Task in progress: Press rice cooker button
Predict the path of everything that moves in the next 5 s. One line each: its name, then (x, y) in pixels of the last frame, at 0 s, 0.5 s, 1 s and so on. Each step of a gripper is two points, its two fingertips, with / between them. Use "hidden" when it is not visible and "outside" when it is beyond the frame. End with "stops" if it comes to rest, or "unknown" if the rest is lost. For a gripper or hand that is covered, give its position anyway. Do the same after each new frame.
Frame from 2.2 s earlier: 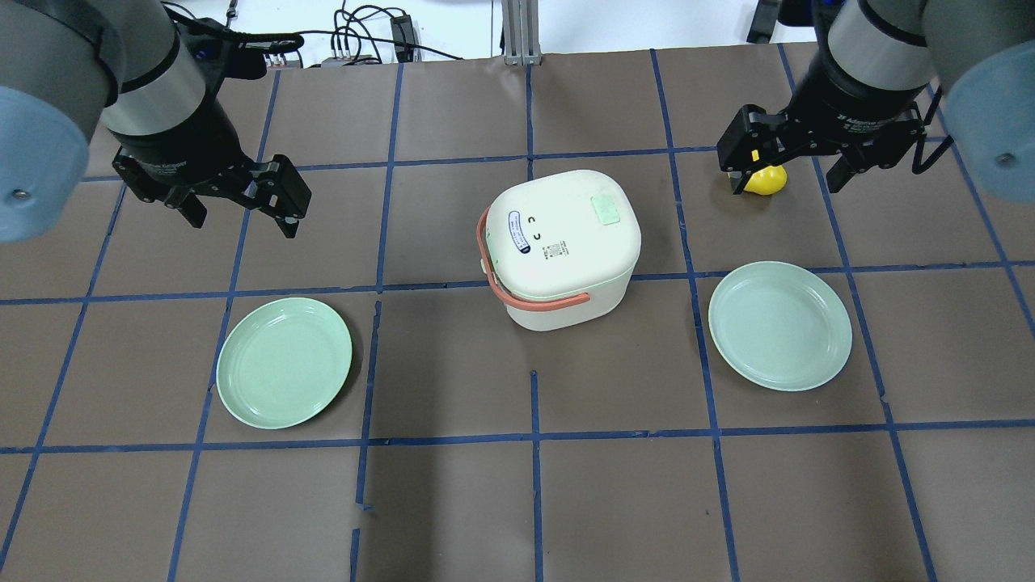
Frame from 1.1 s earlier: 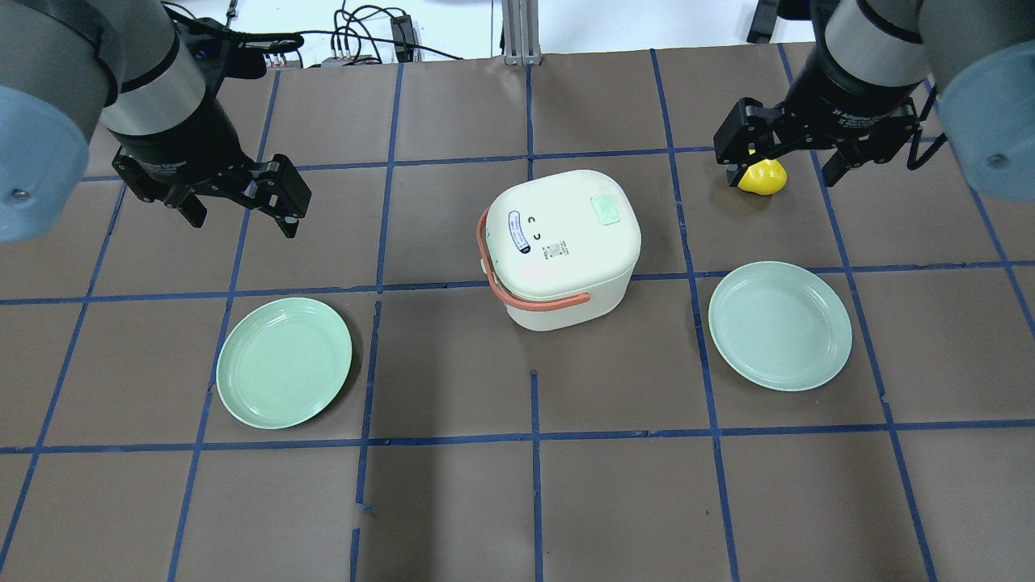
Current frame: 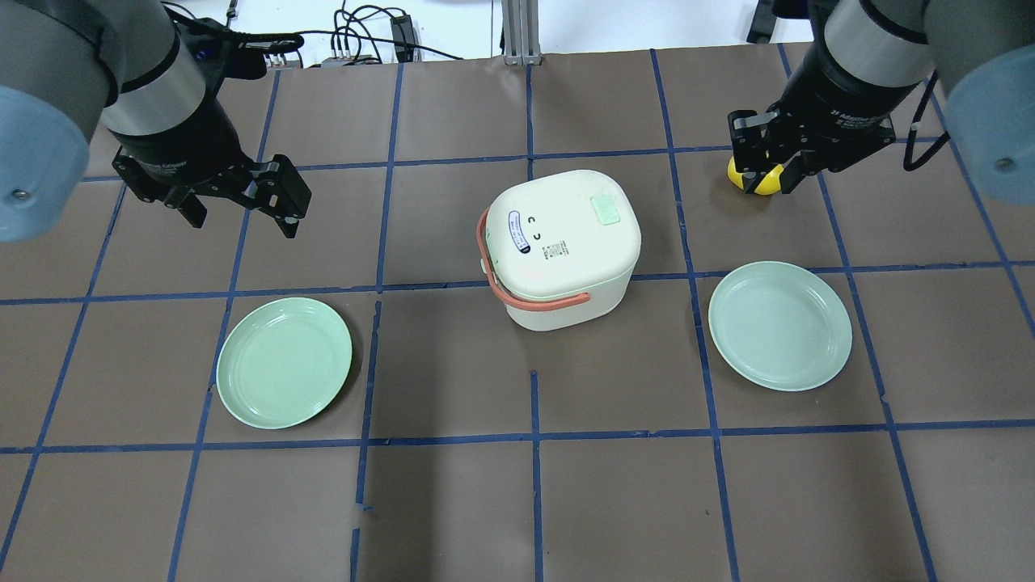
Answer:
robot's right gripper: (745, 184)/(785, 185) (744, 185)/(745, 185) (675, 194)/(675, 194) (653, 192)/(653, 192) (617, 183)/(618, 183) (594, 173)/(595, 173) (600, 194)/(600, 194) (603, 199)/(604, 199) (605, 210)/(605, 210) (606, 212)/(606, 212) (608, 191)/(608, 191)

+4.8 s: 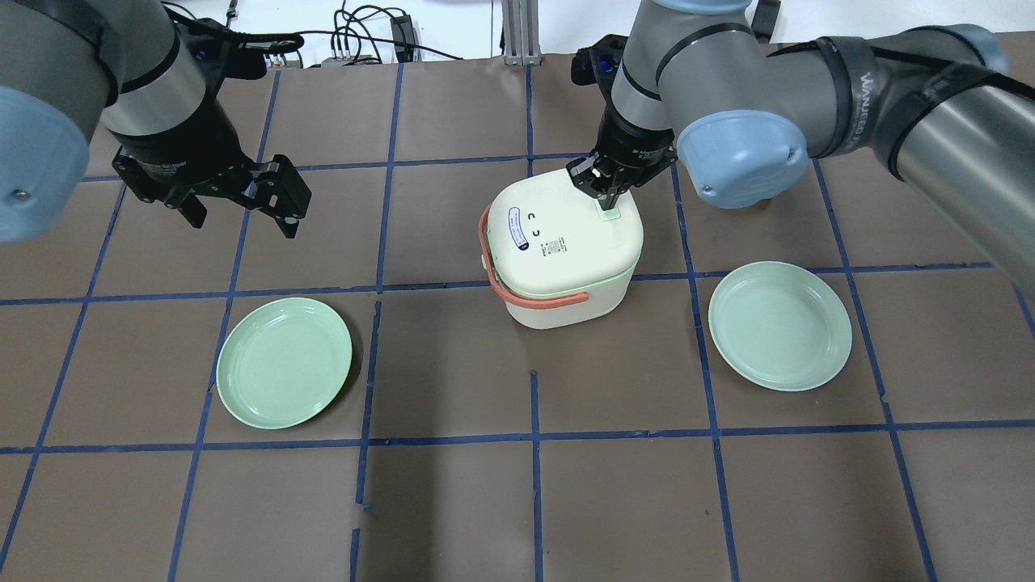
robot's right gripper: (606, 202)/(606, 202) (611, 179)/(613, 179) (622, 128)/(682, 110) (666, 95)/(745, 76) (681, 119)/(759, 106) (706, 164)/(786, 149) (739, 178)/(821, 161) (738, 202)/(819, 183) (737, 205)/(819, 188) (729, 199)/(813, 189) (729, 199)/(813, 190)

